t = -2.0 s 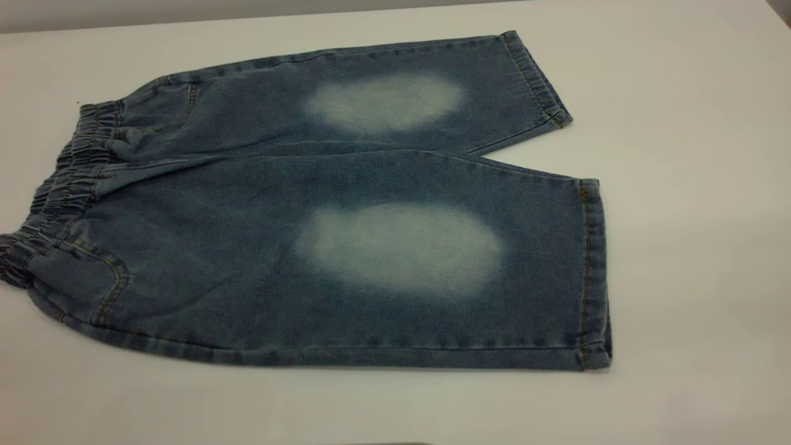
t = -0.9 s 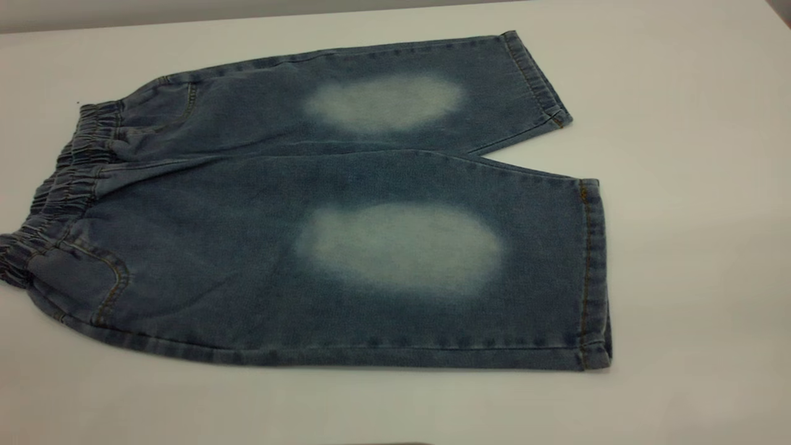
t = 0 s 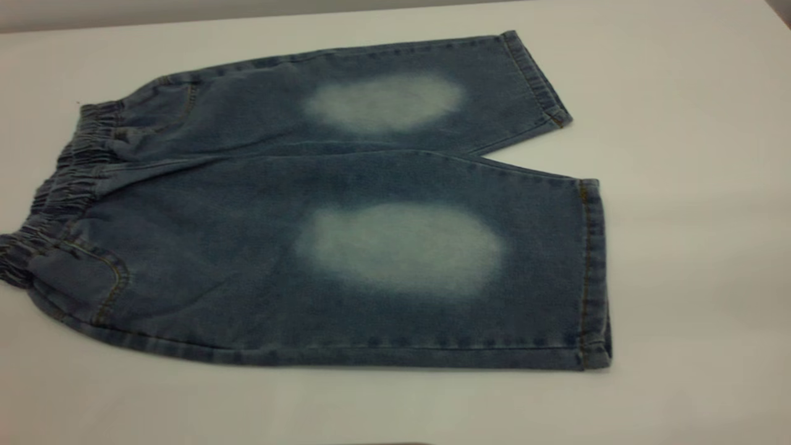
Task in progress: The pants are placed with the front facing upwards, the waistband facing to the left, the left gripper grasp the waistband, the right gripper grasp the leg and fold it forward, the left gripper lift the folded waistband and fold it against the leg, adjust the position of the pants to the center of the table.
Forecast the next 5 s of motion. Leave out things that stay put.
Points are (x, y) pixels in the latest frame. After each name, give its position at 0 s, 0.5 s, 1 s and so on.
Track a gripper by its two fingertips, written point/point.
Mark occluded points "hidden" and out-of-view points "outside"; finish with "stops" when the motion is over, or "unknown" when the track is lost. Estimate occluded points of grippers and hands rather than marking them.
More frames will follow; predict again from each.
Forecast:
left gripper: outside outside outside (37, 253)/(0, 274) (57, 263)/(4, 278) (63, 250)/(19, 261) (62, 229)/(37, 236) (80, 209)/(71, 212) (99, 206)/(90, 210) (100, 214)/(91, 216) (100, 214)/(91, 216)
right gripper: outside outside (737, 140)/(790, 167) (707, 124)/(780, 146) (698, 120)/(777, 140) (658, 187)/(730, 218) (606, 276)/(667, 321) (562, 354)/(615, 409) (533, 344)/(581, 397) (499, 298)/(543, 339) (522, 300)/(539, 315)

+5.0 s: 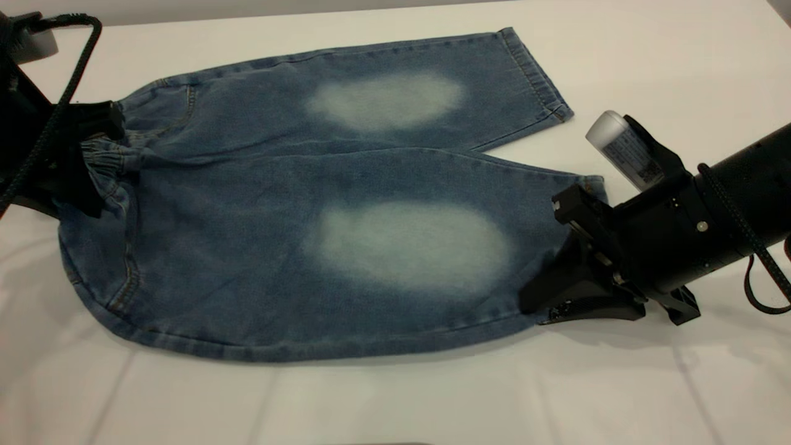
blue denim pants: (328, 200) (324, 192) (326, 176) (333, 150) (341, 123) (342, 109) (331, 115) (323, 116) (321, 103) (317, 98) (314, 95)
left gripper: (100, 214)/(91, 216) (82, 227)/(74, 230) (82, 214)/(74, 218) (108, 162)/(101, 167) (134, 110)/(127, 117) (148, 90)/(142, 98) (141, 118)/(134, 126) (135, 125)/(127, 132) (134, 105)/(126, 113) (141, 73)/(134, 83) (134, 62)/(111, 85)
right gripper: (522, 300)/(539, 315) (576, 225)/(592, 242) (609, 180)/(624, 198) outside outside outside (493, 5)/(501, 12) (482, 11)/(489, 20) (477, 3)/(485, 10) (485, 5)/(494, 14) (468, 4)/(485, 17)

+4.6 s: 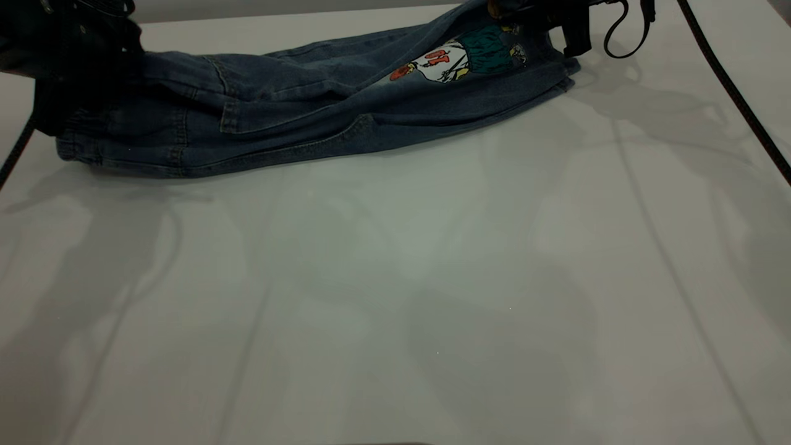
blue denim pants: (316, 98) (314, 95) (311, 91) (311, 91) (311, 91) (311, 91) (311, 91) (314, 90) (326, 87) (330, 85) (332, 84)
left gripper: (143, 67)/(136, 77) (132, 61)/(105, 87) (120, 54)/(74, 96) (35, 64)/(0, 99) outside (52, 140)/(14, 196) (77, 137)/(44, 191) (102, 126)/(79, 182) (120, 138)/(106, 179) (113, 137)/(109, 152) (105, 87)/(101, 99)
right gripper: (487, 6)/(497, 16) (463, 3)/(482, 17) (439, 0)/(467, 17) (402, 18)/(440, 66) (386, 33)/(426, 77) (384, 33)/(424, 78) (383, 32)/(423, 77) (383, 32)/(423, 77) (383, 32)/(422, 77) (368, 23)/(408, 64) (313, 23)/(356, 54)

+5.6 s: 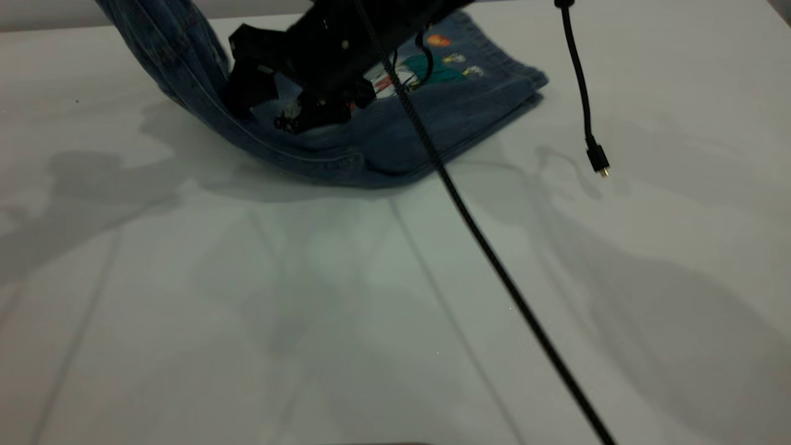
blue denim pants: (328, 99) (328, 97) (328, 106) (337, 109) (354, 115) (363, 119) (363, 119) (363, 119) (363, 120) (365, 126) (352, 145)
right gripper: (231, 109)/(279, 125) (295, 116)/(341, 131) outside outside outside outside outside (311, 72)/(365, 33) (360, 146)/(414, 106) (356, 158)/(416, 122) (310, 171)/(386, 167)

